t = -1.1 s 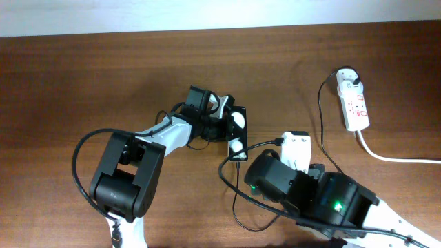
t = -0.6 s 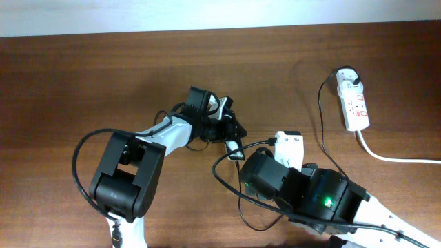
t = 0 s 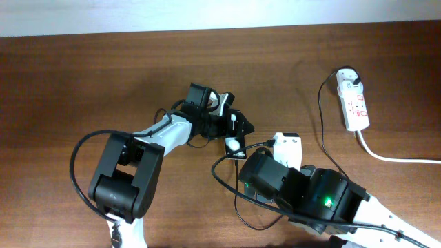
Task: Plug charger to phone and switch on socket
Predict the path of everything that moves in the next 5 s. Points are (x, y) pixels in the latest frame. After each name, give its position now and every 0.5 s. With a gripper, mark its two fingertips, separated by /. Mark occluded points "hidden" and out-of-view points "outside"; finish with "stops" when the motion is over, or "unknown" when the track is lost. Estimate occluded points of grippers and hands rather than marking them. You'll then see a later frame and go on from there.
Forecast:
robot's left gripper: (234, 131)/(254, 129) (224, 131)/(248, 129) (202, 130)/(227, 124) (171, 120)/(202, 115) (101, 131)/(143, 119) (64, 169)/(111, 152) (38, 228)/(85, 204) outside/(68, 239) outside/(66, 242) stops
robot's right gripper: (252, 173)/(293, 174) (252, 173)/(293, 174) (252, 173)/(293, 174) (252, 174)/(292, 175) (252, 174)/(292, 175) (252, 174)/(292, 175) (242, 167)/(281, 169) (358, 126)/(358, 126) (371, 102)/(371, 102) (361, 97)/(361, 97) (359, 97)/(359, 97)

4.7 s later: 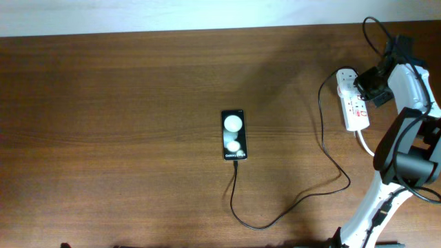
robot's left gripper: outside/(66, 242) outside/(69, 245) (58, 180)/(94, 160) (114, 159)/(149, 153) stops
robot's right gripper: (362, 95)/(362, 95) (350, 102)/(350, 102) (416, 102)/(416, 102) (423, 147)/(424, 147) (396, 147)/(429, 186) (348, 147)/(378, 159) (353, 137)/(386, 144) (319, 144)/(350, 148) (315, 148)/(350, 148) stops

